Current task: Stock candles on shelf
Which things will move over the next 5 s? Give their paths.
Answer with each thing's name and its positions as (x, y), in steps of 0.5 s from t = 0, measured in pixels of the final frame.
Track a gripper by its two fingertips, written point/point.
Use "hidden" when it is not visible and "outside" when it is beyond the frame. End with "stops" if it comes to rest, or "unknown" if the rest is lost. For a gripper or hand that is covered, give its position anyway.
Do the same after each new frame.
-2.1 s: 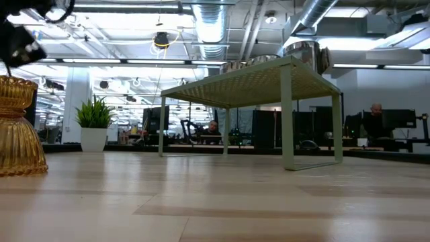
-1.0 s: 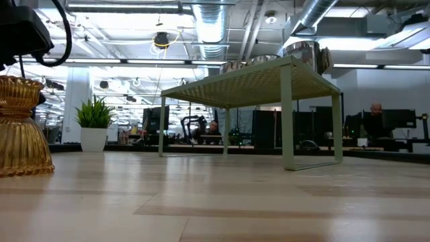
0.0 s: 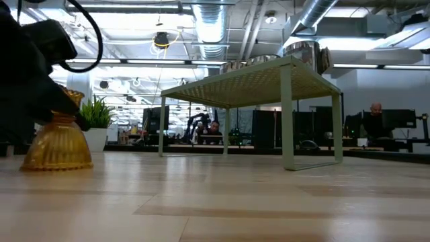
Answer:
amber glass candle holder: (59, 130) (90, 117) (130, 72) (174, 43) (185, 69) (185, 71) (188, 72) (191, 71) stops
robot's left gripper: (86, 131)/(73, 115) (108, 128)/(108, 122) (157, 40)/(160, 29) (189, 51)/(194, 47) (192, 65)/(197, 62) (193, 66)/(197, 63) (195, 64)/(199, 62) (202, 68)/(207, 65) (202, 62)/(210, 57) (152, 43)/(152, 28) (13, 86)/outside

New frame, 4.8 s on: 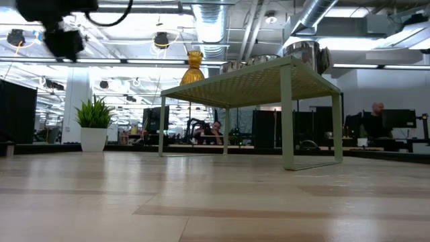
robot's left gripper: (80, 67)/(66, 40) outside outside outside outside outside outside outside outside outside (40, 116)/(66, 107)

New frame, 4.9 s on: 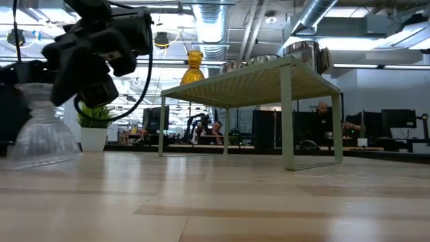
clear glass candle holder: (43, 128) (82, 131) (101, 132) (101, 132) (101, 132) (101, 132) (101, 132) (101, 132) (101, 132) (102, 115) (146, 45)
robot's left gripper: (30, 115)/(55, 107) (74, 120)/(106, 104) (115, 67)/(142, 37) (114, 3)/outside outside outside stops
robot's right gripper: outside outside outside outside/(139, 3) (74, 37)/(98, 55) (89, 80)/(111, 89) (86, 88)/(107, 95) (78, 111)/(101, 116) (83, 111)/(96, 115) (86, 107)/(96, 110) (122, 16)/(130, 27)

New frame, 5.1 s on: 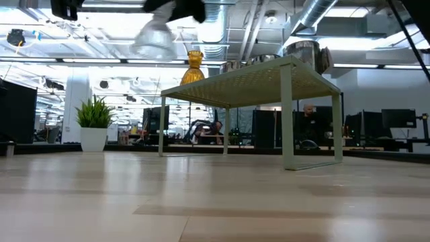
clear glass candle holder: (157, 29) (216, 32) (218, 47) (218, 59) stops
robot's left gripper: outside outside outside outside outside outside (60, 3)/outside outside outside outside (48, 93)/(49, 93)
robot's right gripper: (142, 11)/(149, 21) (201, 19)/(206, 24) (206, 29)/(211, 34) (207, 46)/(212, 51) (211, 52)/(215, 56) (210, 52)/(216, 57) (208, 3)/(214, 15) outside outside outside outside

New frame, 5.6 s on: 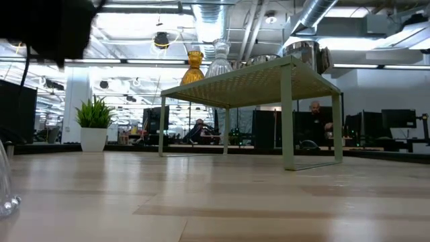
clear glass candle holder: (0, 158) (143, 145) (286, 132) (286, 132) (286, 132) (286, 132) (279, 132) (247, 126) (234, 93) (243, 66) (252, 39)
robot's left gripper: outside outside (238, 77)/(238, 76) outside outside outside outside outside outside outside outside
robot's right gripper: outside outside outside outside outside/(333, 3) (361, 36)/(318, 77) (270, 87)/(252, 112) (233, 94)/(224, 109) (196, 50)/(195, 64) outside (250, 8)/(255, 11)

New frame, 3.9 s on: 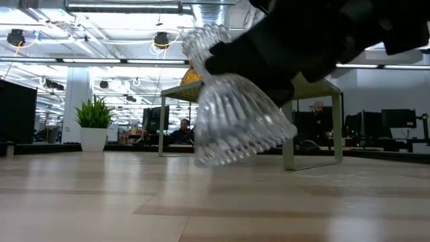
clear glass candle holder: (232, 98) (241, 71) (250, 44) (255, 33) (252, 43) (252, 46) stops
robot's right gripper: (207, 73)/(204, 85) outside (251, 4)/(256, 8) (245, 27)/(250, 30) (244, 36)/(250, 38) (242, 38)/(253, 42) (238, 30)/(256, 36) outside outside outside outside

